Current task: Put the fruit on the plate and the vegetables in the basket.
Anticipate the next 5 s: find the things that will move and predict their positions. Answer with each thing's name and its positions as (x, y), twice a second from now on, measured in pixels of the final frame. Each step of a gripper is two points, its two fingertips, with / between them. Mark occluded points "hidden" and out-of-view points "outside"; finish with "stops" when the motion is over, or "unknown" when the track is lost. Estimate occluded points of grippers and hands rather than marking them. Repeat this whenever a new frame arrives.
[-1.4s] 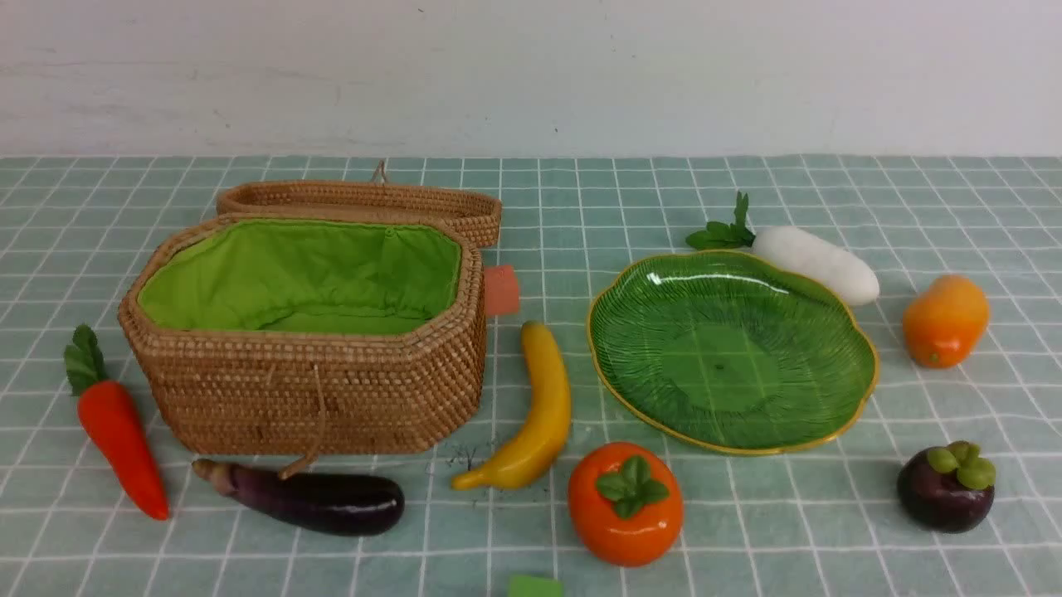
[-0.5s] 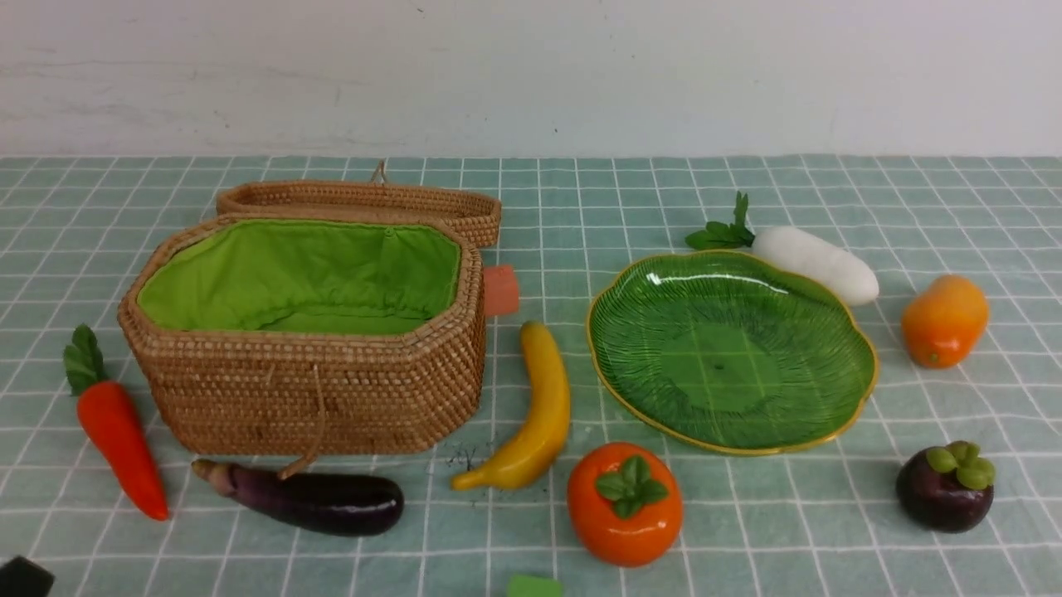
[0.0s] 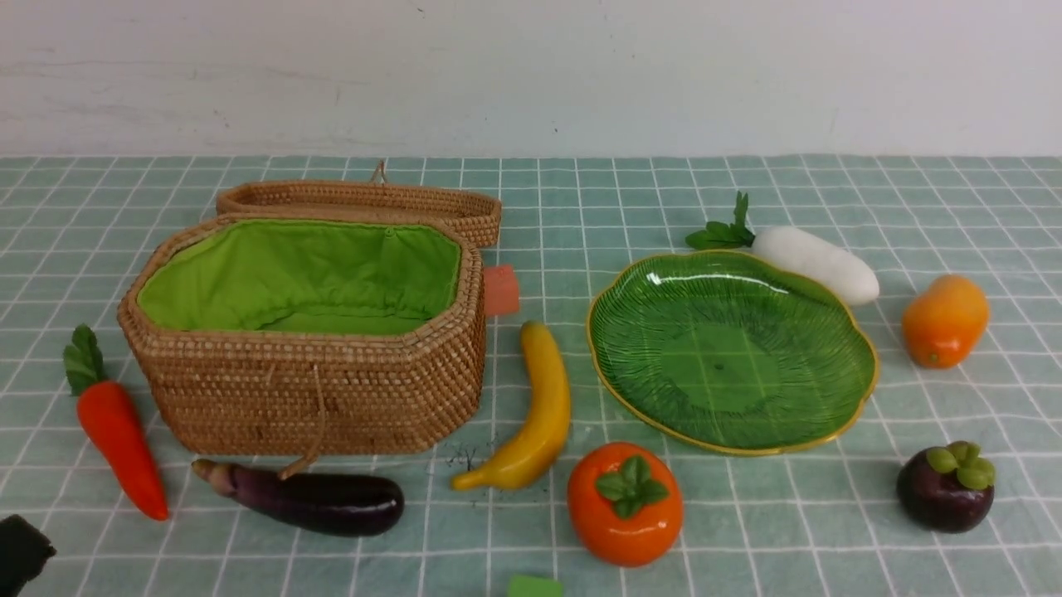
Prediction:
orange carrot: (116, 428) (116, 428) (116, 428) (117, 428) (119, 427) (122, 406) (154, 313) (203, 262) (279, 275) (318, 299) (329, 315)
robot's left gripper: (34, 540)/(34, 540) outside (114, 527)/(114, 527) (85, 479)/(97, 475) (109, 504)/(174, 478) (117, 498)/(151, 483) (4, 429)/(44, 410) (175, 334)/(193, 368) (191, 254)/(189, 287) (192, 199)/(216, 269) (318, 457)/(328, 478)

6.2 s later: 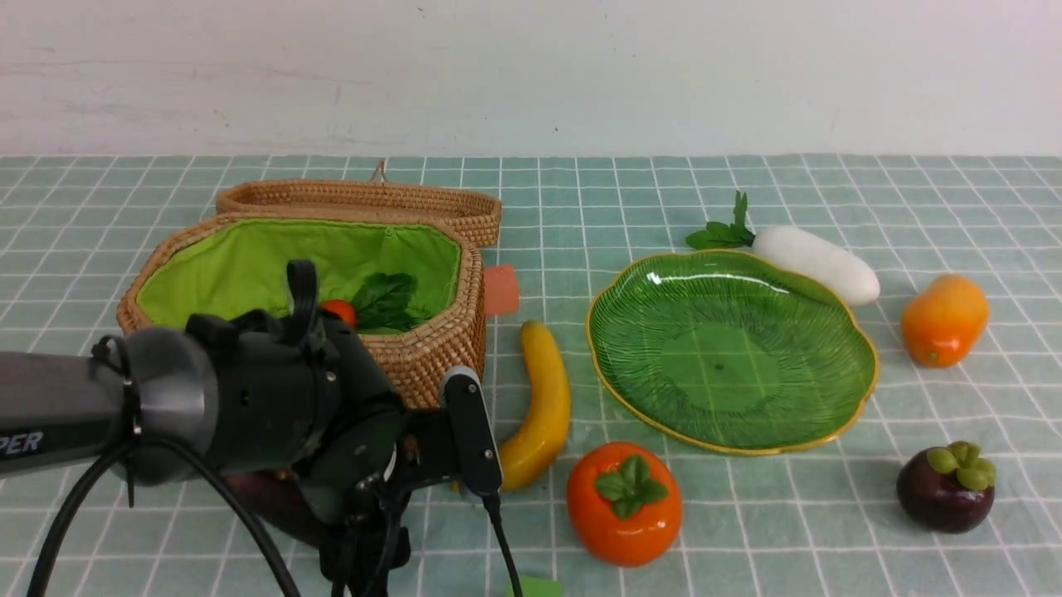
purple eggplant: (305, 501) (314, 431) (324, 340) (326, 303) (324, 303) hidden (320, 300) stops
orange persimmon: (626, 502) (626, 502) (626, 502) (626, 502) (626, 502) hidden hidden (707, 362) (698, 360) (696, 363) (702, 371)
robot's left gripper: (361, 488)/(371, 555) (354, 504)/(363, 562) (342, 236)/(359, 296) (343, 232)/(363, 295) (404, 309)/(445, 343) (653, 501)/(686, 560) (626, 458)/(660, 523) (597, 419)/(643, 477) (696, 313)/(746, 352) (700, 304)/(764, 353) (616, 308)/(643, 324)

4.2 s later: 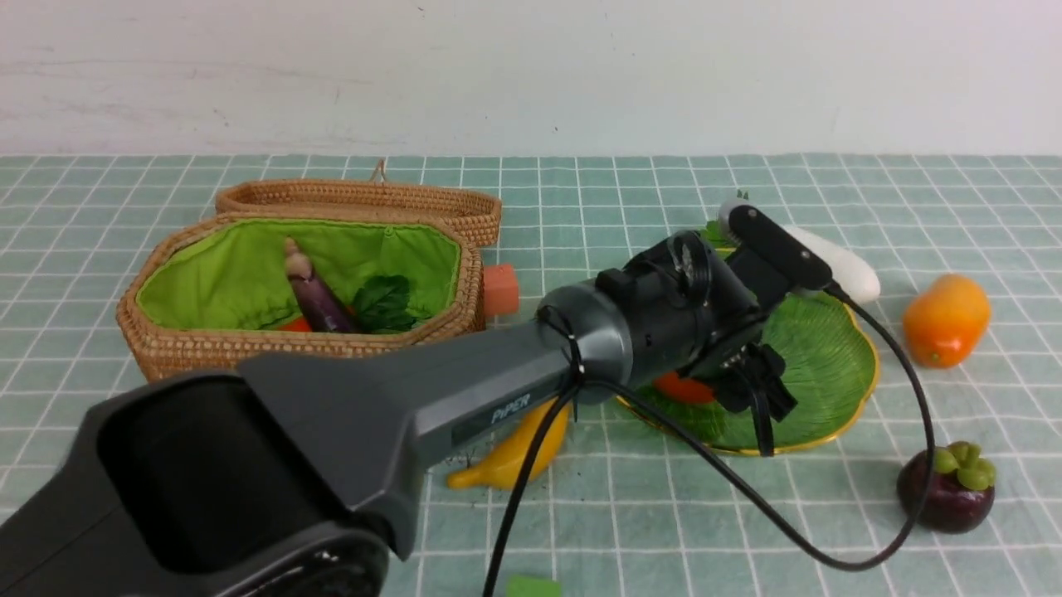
orange persimmon: (692, 358) (698, 366) (704, 374) (710, 381) (723, 387) (724, 387) (737, 393) stops
yellow banana: (536, 418) (536, 418) (536, 418) (536, 418) (557, 358) (645, 308) (667, 322) (682, 336) (693, 341) stops
robot's left gripper: (700, 333)/(745, 373) (680, 284)/(750, 331) (588, 380)/(612, 395) (510, 405)/(566, 440) (520, 401)/(558, 422) (637, 298)/(661, 332) (656, 314)/(684, 356) (634, 252)/(677, 284) (396, 249)/(396, 249) outside outside
robot's right gripper: outside outside outside outside outside outside outside outside (970, 359)/(994, 349) (1016, 399)/(1021, 399) (913, 464)/(1005, 459)

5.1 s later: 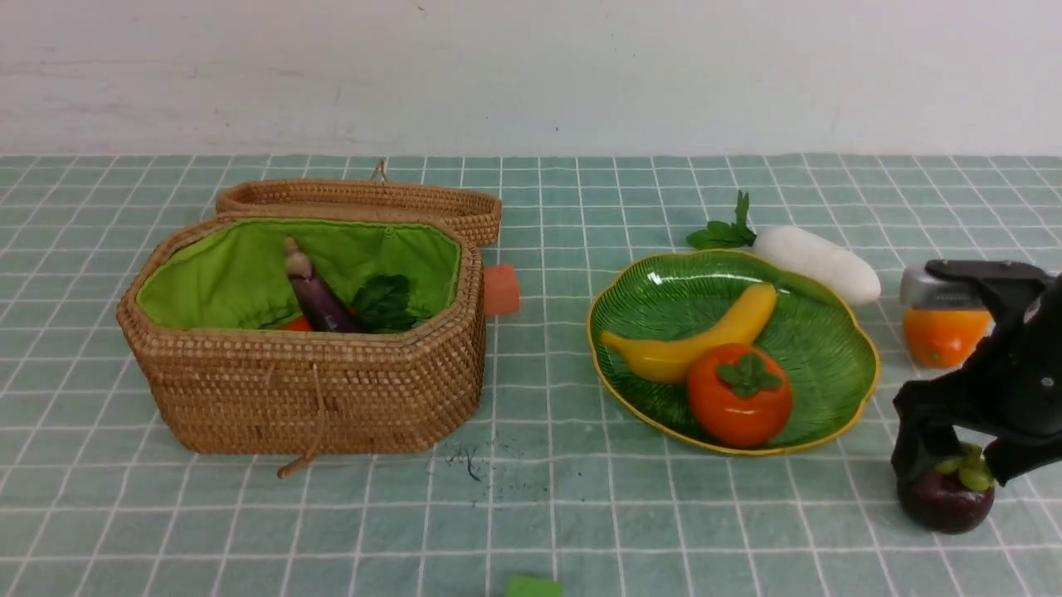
dark purple mangosteen: (946, 488) (914, 410) (883, 333) (792, 352) (798, 352) stops
orange-yellow mango: (946, 320) (946, 320) (946, 320) (946, 320) (944, 319) (941, 317) (830, 281) (718, 264) (676, 284) (682, 295) (680, 294)
white radish: (800, 259) (800, 259) (800, 259) (800, 259) (800, 259) (800, 259) (800, 259) (800, 259) (800, 259) (800, 259) (787, 235)
robot's left gripper: outside outside outside outside (80, 591)/(80, 591) (84, 593)/(84, 594) (84, 592)/(85, 595) (82, 590)/(84, 594) outside (136, 534)/(137, 538) (219, 452)/(222, 455)
robot's right gripper: (900, 473)/(990, 469) (879, 499)/(954, 498) (845, 337)/(917, 343) (801, 343)/(877, 338) (950, 269)/(1032, 284) (904, 313)/(973, 336) (915, 283)/(983, 293) (687, 304)/(697, 251) (676, 312)/(688, 248) (849, 219)/(884, 197) (807, 234)/(855, 219)

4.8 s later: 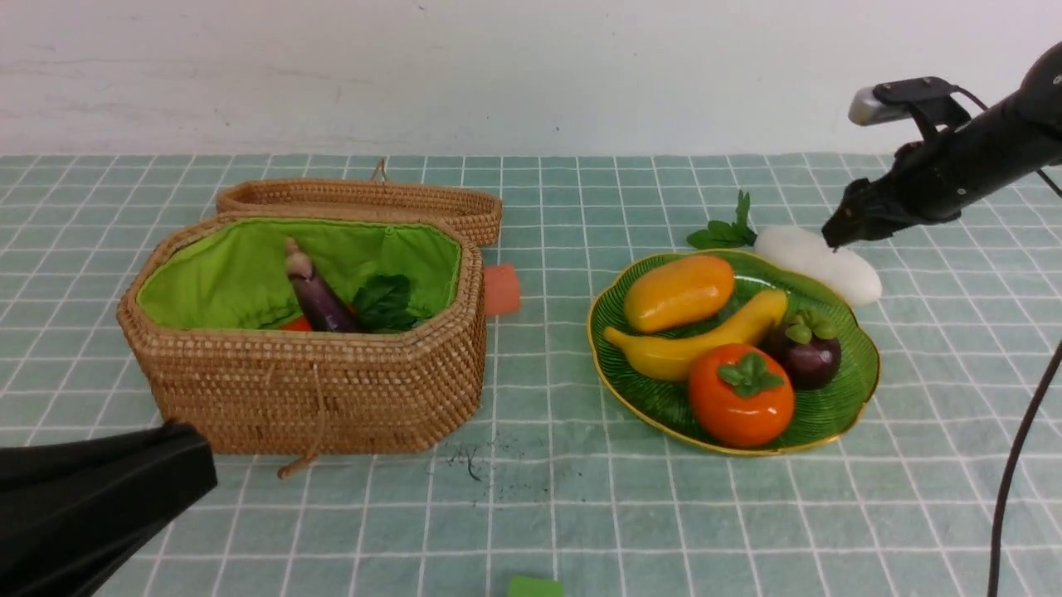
white radish: (800, 259) (767, 201) (733, 143) (700, 85) (560, 172) (419, 259) (335, 312) stops
robot's left gripper: (203, 456)/(206, 459) (219, 451)/(222, 454) (221, 455)/(223, 458) (165, 459)/(167, 461) (8, 396)/(12, 397) (42, 357)/(45, 358) outside outside outside stops
robot's right gripper: (829, 240)/(875, 227) (800, 264)/(846, 250) (804, 279)/(843, 266) (690, 127)/(724, 110) (309, 244)/(347, 193) (427, 188)/(474, 141) (760, 228)/(762, 227) (985, 507)/(990, 505) (1037, 482)/(1042, 479) outside outside

